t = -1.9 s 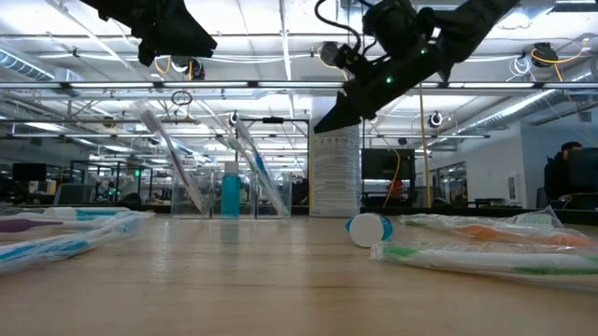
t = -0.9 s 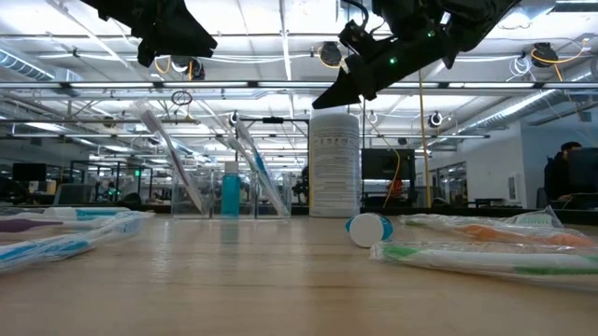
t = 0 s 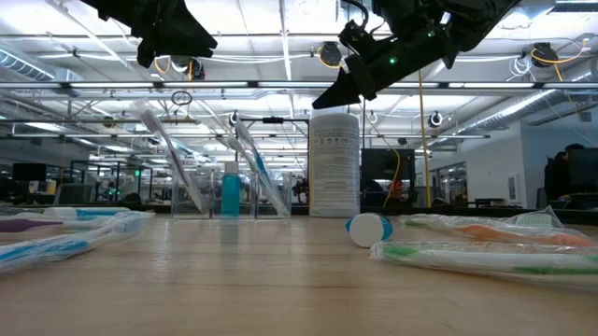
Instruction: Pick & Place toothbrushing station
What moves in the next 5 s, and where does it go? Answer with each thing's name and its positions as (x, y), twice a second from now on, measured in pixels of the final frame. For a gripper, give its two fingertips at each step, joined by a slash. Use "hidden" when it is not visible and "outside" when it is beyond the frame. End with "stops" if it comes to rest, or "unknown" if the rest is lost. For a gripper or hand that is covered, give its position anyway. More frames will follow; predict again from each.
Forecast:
robot's left gripper: (214, 53)/(218, 45) (214, 53)/(218, 46) (215, 52)/(217, 43) (213, 49)/(214, 39) (202, 50)/(200, 40) (184, 54)/(181, 45) (81, 147)/(88, 144) (62, 171)/(69, 170) (77, 171)/(81, 171) (50, 189)/(60, 193) (58, 207)/(76, 209)
robot's right gripper: (318, 103)/(321, 103) (318, 103)/(321, 103) (318, 102)/(320, 103) (317, 101)/(321, 104) (317, 101)/(321, 104) (319, 104)/(322, 107) (319, 104)/(323, 107) (314, 94)/(318, 98) (311, 88)/(315, 92) (305, 67)/(309, 71) (303, 54)/(307, 55)

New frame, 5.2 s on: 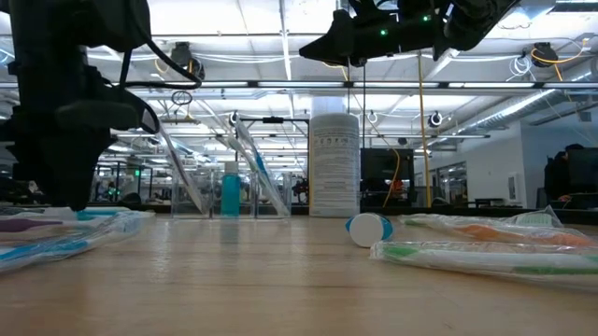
small blue mouthwash bottle: (87, 216) (99, 216) (96, 213) (130, 179) (228, 105) (274, 40) (267, 6) (263, 1) (260, 0) hidden hidden
wrapped purple toothbrush: (28, 226) (26, 225) (18, 225) stops
robot's left gripper: (59, 210)/(75, 212) (52, 234)/(67, 239) (45, 224)/(57, 226) (93, 193)/(105, 190) (217, 119)/(224, 106) (268, 51)/(270, 34) (256, 5)/outside (259, 27)/(254, 10) (256, 4)/outside outside outside
robot's right gripper: (303, 52)/(307, 53) (303, 55)/(307, 57) (304, 57)/(307, 58) (304, 57)/(307, 59) (320, 106)/(319, 102) (303, 70)/(303, 66) (305, 56)/(300, 46) (310, 28)/(302, 15) (308, 9)/outside outside outside

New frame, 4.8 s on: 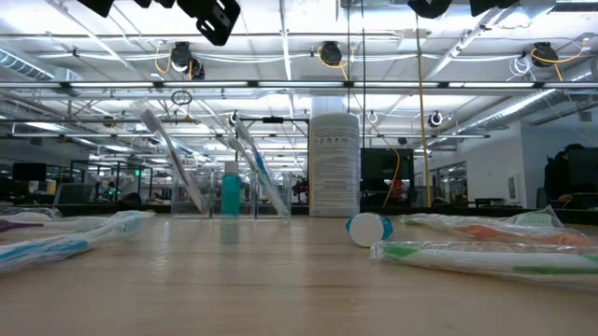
small blue mouthwash bottle: hidden hidden hidden hidden (278, 68) (278, 70) (279, 65) (281, 60) stops
robot's left gripper: outside outside outside outside (256, 84)/(255, 69) (254, 90)/(255, 75) (260, 82)/(260, 67) (260, 78)/(259, 60) (265, 73)/(263, 53) (266, 75)/(263, 58) (261, 79)/(258, 60)
robot's right gripper: outside outside outside outside (308, 2)/outside (302, 52)/(289, 37) (299, 62)/(289, 49) (299, 57)/(292, 49) stops

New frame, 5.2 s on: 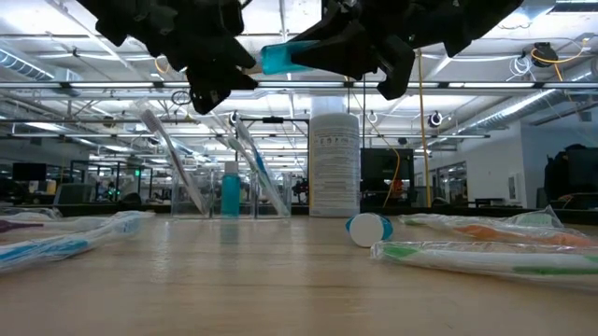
small blue mouthwash bottle: (280, 58) (291, 68) (308, 43) (316, 6) (316, 4) (309, 12) (308, 16) (309, 20) (302, 34) (257, 67) (231, 117)
robot's left gripper: (256, 87)/(253, 68) (246, 128)/(248, 118) (253, 65)/(257, 60) (291, 7)/(294, 0) (282, 10)/(287, 6) (278, 12)/(281, 7) (294, 20)/(293, 7) (298, 17)/(298, 8) (296, 20)/(297, 14) (246, 48)/(250, 43) (229, 120)/(232, 117)
robot's right gripper: (297, 57)/(292, 51) (302, 66)/(300, 60) (315, 37)/(315, 37) outside/(323, 1) outside/(320, 3) (319, 8)/(317, 14) (317, 17)/(315, 22) (317, 17)/(315, 22) (317, 20)/(314, 27) (311, 49)/(311, 58) (311, 48)/(311, 57)

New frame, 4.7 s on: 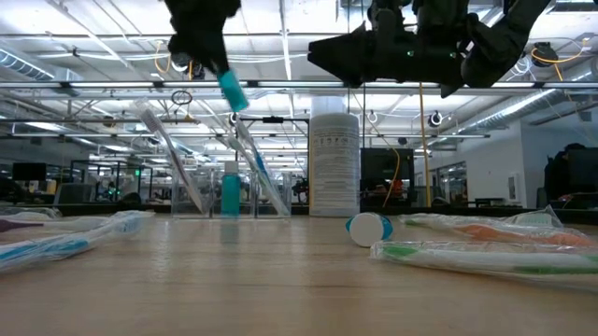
small blue mouthwash bottle: (230, 85) (232, 139) (231, 164) (228, 177) (224, 190) stops
wrapped purple toothbrush: (15, 226) (15, 226) (15, 226) (15, 226) (15, 226) (15, 226) (15, 226) (15, 226) (15, 226) (15, 226) (37, 207)
robot's left gripper: (224, 78)/(228, 74) (230, 139)/(233, 137) (229, 154)/(231, 154) (224, 161)/(223, 160) (220, 179)/(218, 178) (210, 157)/(206, 157) (215, 98)/(209, 95) (149, 51)/(146, 40) (85, 89)/(72, 73) (86, 195)/(84, 197) (82, 232)/(82, 238)
robot's right gripper: (311, 48)/(311, 57) (311, 49)/(311, 58) (311, 50)/(311, 58) (311, 50)/(311, 58) (312, 50)/(311, 59) (311, 51)/(311, 59) (312, 63)/(311, 70) (312, 70)/(311, 78) stops

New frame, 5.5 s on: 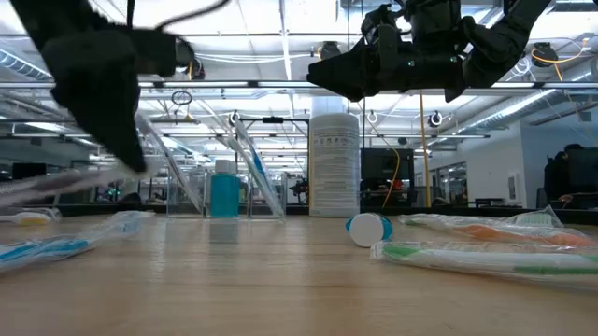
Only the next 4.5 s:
wrapped purple toothbrush: (64, 183) (156, 90) (221, 39) (214, 97) (189, 148) (187, 168) stops
robot's left gripper: (144, 173)/(145, 172) (209, 17)/(213, 15) outside (223, 61)/(225, 58) (200, 113)/(203, 111) (200, 130)/(203, 129) (195, 128)/(207, 122) (188, 79)/(198, 71) (189, 61)/(198, 51) (183, 57)/(192, 46)
robot's right gripper: (312, 69)/(311, 77) (312, 69)/(311, 77) (312, 67)/(311, 75) (312, 64)/(310, 71) (312, 65)/(311, 72) (312, 68)/(311, 74) (312, 69)/(311, 80) (312, 48)/(310, 58) (390, 123)/(387, 132) (532, 170)/(538, 180)

